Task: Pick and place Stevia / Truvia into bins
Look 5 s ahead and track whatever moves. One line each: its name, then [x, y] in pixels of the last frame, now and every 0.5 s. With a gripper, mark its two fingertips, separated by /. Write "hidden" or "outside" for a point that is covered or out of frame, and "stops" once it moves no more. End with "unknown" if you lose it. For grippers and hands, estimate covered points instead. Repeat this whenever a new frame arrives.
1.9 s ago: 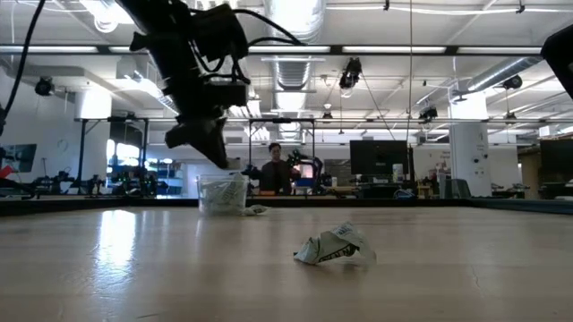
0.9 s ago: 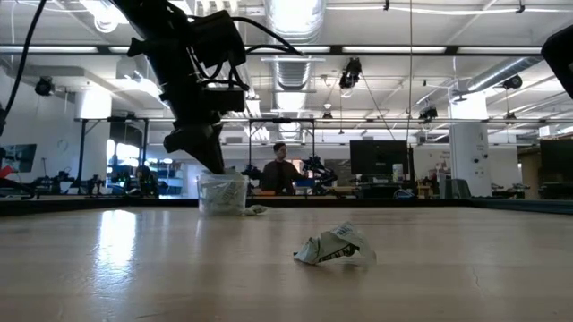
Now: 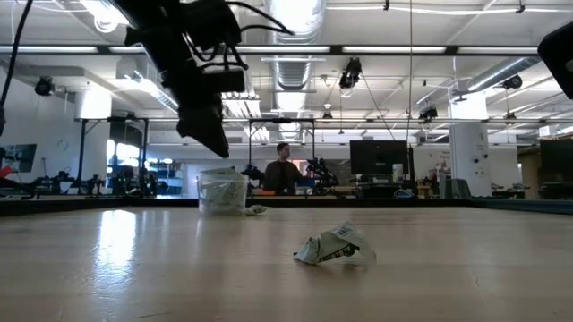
small crumpled sweetener packet: [220, 173] [225, 183] stops
crumpled printed sweetener packet: [335, 244] [335, 244] [335, 244] [335, 244] [335, 244] [335, 244] [335, 244] [336, 244] [334, 227] [400, 151] hidden
robot's left gripper: [226, 149]/[226, 155] [223, 184]/[221, 192] [228, 159]/[227, 166] [239, 115]/[237, 119] [228, 75]/[223, 77] [224, 83]/[219, 86] [223, 84]/[219, 88] stops
robot's right gripper: outside outside outside outside outside/[498, 10] [368, 125]/[346, 129] [355, 210]/[315, 206] [371, 245]/[329, 235] [354, 243]/[350, 242] [400, 157]/[400, 157] outside

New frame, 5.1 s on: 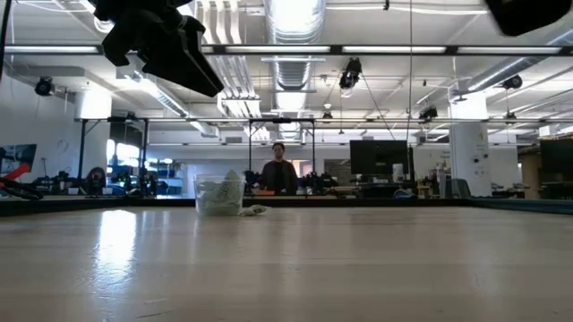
robot's left gripper: [221, 88]/[217, 92] [224, 86]/[220, 90] [224, 86]/[220, 90] [224, 86]/[220, 90] [224, 86]/[220, 90] [225, 85]/[221, 88] [265, 103]/[264, 109] [279, 154]/[278, 156] [272, 190]/[270, 193] [267, 196]/[267, 198] [262, 212]/[262, 214]

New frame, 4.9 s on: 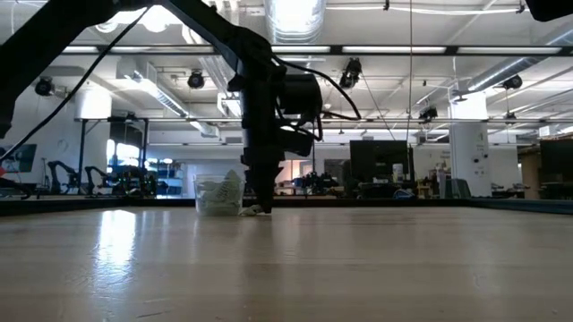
small crumpled sweetener packet: [228, 183] [224, 183] [213, 182] [213, 182] [212, 182] stops
small crumpled sweetener packet: [253, 210] [248, 210] [237, 210] [237, 210] [238, 210] [238, 208] [236, 209] [239, 210] [233, 183] [228, 157] [218, 155]
clear plastic tub: [219, 195] [215, 195] [206, 195] [206, 195] [204, 195] stops
robot's left gripper: [265, 211]/[265, 214] [258, 213]/[258, 216] [246, 211]/[246, 212] [250, 203]/[250, 205] [238, 201]/[238, 204] [240, 205]/[239, 208] [239, 214]/[239, 217] [242, 215]/[241, 217] [254, 199]/[254, 199] [248, 149]/[248, 149] [201, 173]/[201, 173]

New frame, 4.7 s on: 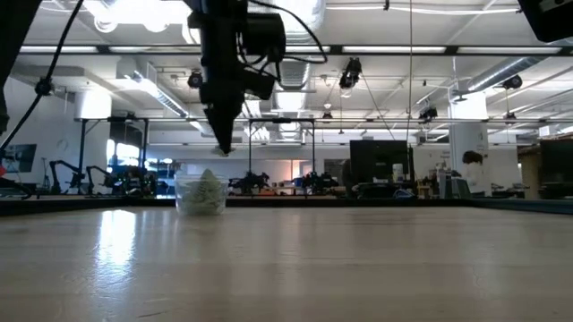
small crumpled sweetener packet: [222, 151] [215, 158] [209, 165] [203, 171] stops
robot's left gripper: [227, 152]/[227, 152] [196, 176]/[196, 176] [208, 174]/[207, 176] [212, 156]/[210, 159] [231, 82]/[234, 82] [218, 25]/[219, 19] [198, 45]/[199, 39] [176, 71]/[176, 65] [159, 62]/[156, 53] [159, 70]/[155, 63] [160, 78]/[157, 72]

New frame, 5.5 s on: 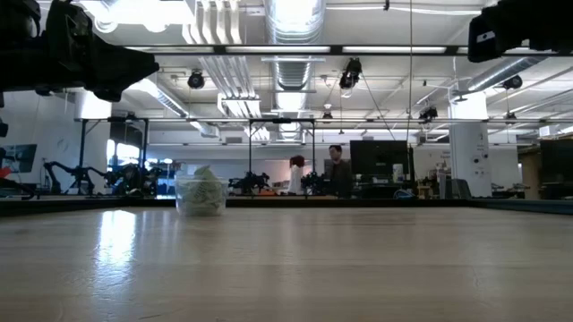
robot's left gripper: [160, 78]/[157, 72] [160, 78]/[157, 73] [160, 80]/[157, 74] [161, 81]/[157, 76] [161, 83]/[158, 79] [162, 99]/[159, 96] [154, 93]/[151, 88] [153, 101]/[150, 97] [153, 103]/[150, 99] [153, 104]/[150, 100] [150, 98]/[143, 91]
robot's right gripper: [500, 4]/[488, 9] [516, 9]/[504, 14] [508, 10]/[498, 14] [486, 37]/[477, 41] [469, 49]/[462, 53] [456, 73]/[451, 77] [457, 72]/[452, 76] [457, 74]/[452, 78] [447, 86]/[444, 89] [445, 98]/[442, 101] [454, 77]/[449, 81]

